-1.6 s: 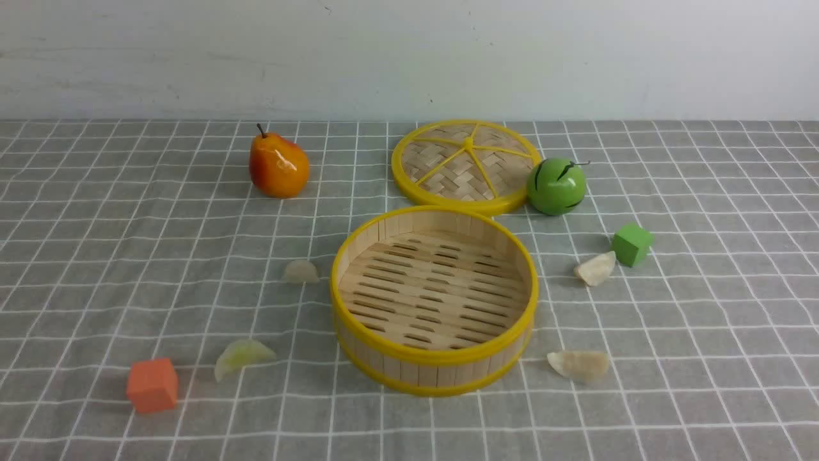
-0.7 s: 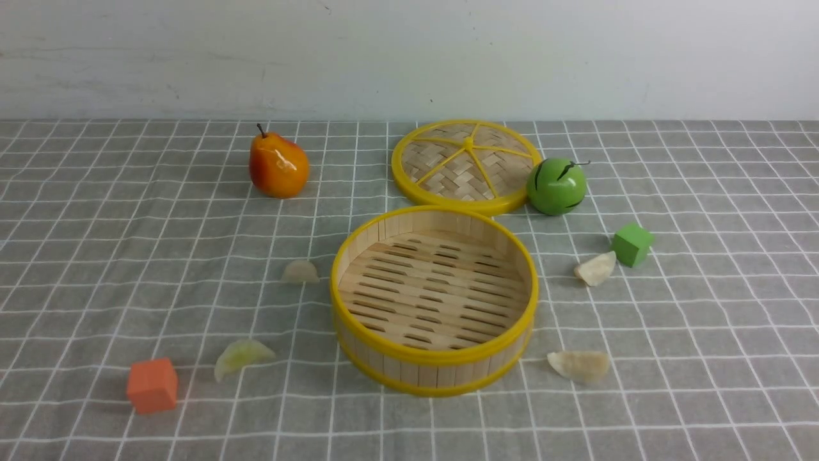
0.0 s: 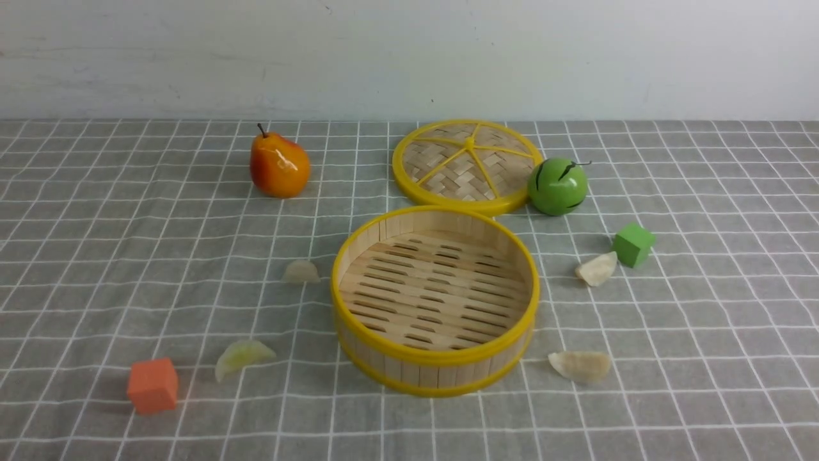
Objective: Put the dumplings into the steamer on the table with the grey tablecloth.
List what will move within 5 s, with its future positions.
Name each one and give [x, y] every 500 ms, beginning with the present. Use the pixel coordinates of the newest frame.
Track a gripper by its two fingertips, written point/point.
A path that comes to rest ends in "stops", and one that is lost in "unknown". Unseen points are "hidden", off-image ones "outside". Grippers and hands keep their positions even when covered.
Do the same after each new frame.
pale green dumpling: [243, 357] [243, 357] [243, 357] [243, 357] [290, 322] [384, 264] [390, 311] stops
small white dumpling: [301, 271] [301, 271] [301, 271] [301, 271] [301, 271] [301, 271] [301, 271] [301, 271] [299, 270] [289, 262] [325, 264]
robot's left gripper: outside outside [114, 273]/[114, 273] [223, 322]/[255, 338] [244, 347]/[261, 355] [395, 274]/[416, 278] [366, 256]/[419, 265] [265, 251]/[310, 245] [278, 277]/[318, 273] [278, 270]/[310, 268] [298, 225]/[332, 223]
robot's right gripper: outside outside [786, 442]/[787, 442] [732, 423]/[733, 423] [725, 424]/[727, 423] [716, 424]/[718, 424] [714, 425]/[718, 424] [711, 423]/[715, 422] stops

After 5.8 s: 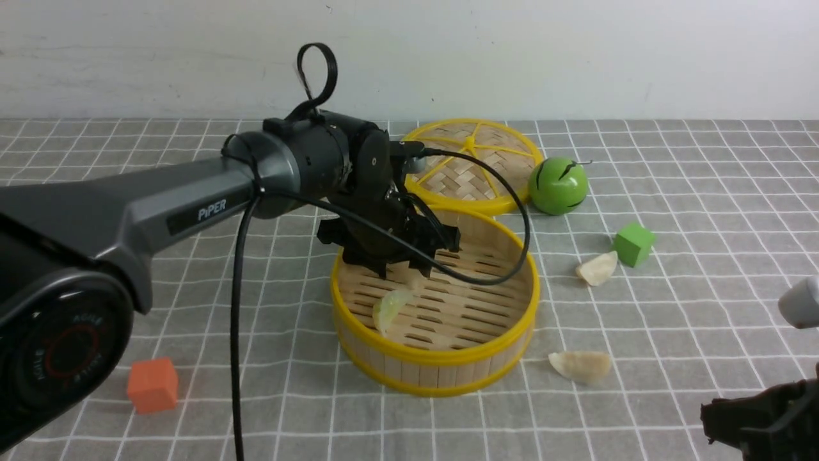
white dumpling: [580, 366] [580, 366] [580, 366] [586, 344] [498, 254] [468, 300] [451, 327] stops
white dumpling: [596, 269] [596, 269] [596, 269] [596, 269] [596, 269] [596, 269] [596, 269] [595, 271] [590, 278] [554, 211] [472, 291]
robot's left gripper: [395, 268]/[436, 269] [371, 151]/[420, 153] [208, 168]/[243, 171] [23, 432]/[61, 439] outside/[33, 450] outside/[28, 453] outside/[29, 451] outside/[33, 423] [3, 426]/[41, 429] stops
robot's right gripper: [707, 421]/[715, 419] [649, 402]/[678, 393] [574, 342]/[603, 321] [585, 386]/[597, 376] [504, 274]/[517, 266] [448, 331]/[469, 318] [500, 295]/[526, 271] [579, 251]/[613, 257] [564, 266]/[585, 268] [532, 200]/[552, 200] [447, 286]/[466, 277]

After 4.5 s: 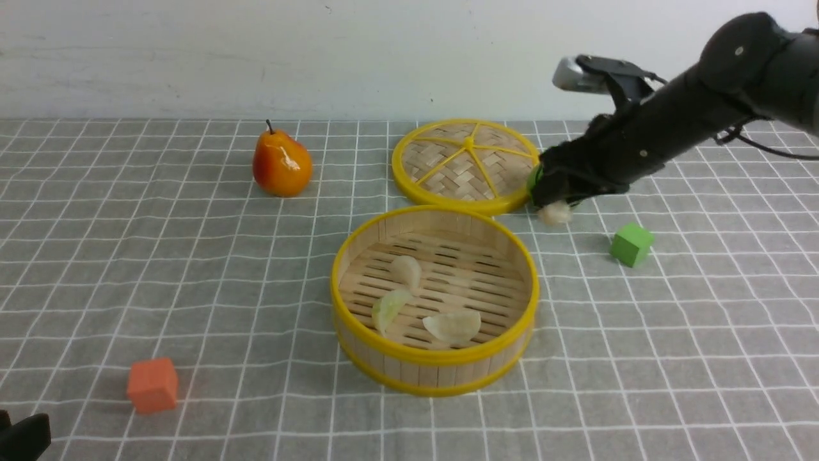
white dumpling: [554, 211] [472, 291] [470, 282] stops
robot's left gripper: [3, 425]/[40, 429] [4, 423]/[41, 427] [5, 418]/[42, 422] [5, 418]/[42, 422] [6, 419]/[43, 423] [2, 425]/[40, 429] [2, 425]/[39, 429] [2, 425]/[39, 429] [7, 434]/[43, 439] outside outside
robot's right gripper: [532, 200]/[552, 200] [447, 286]/[466, 277] [528, 122]/[541, 117] [758, 163]/[758, 163] outside outside outside outside stops

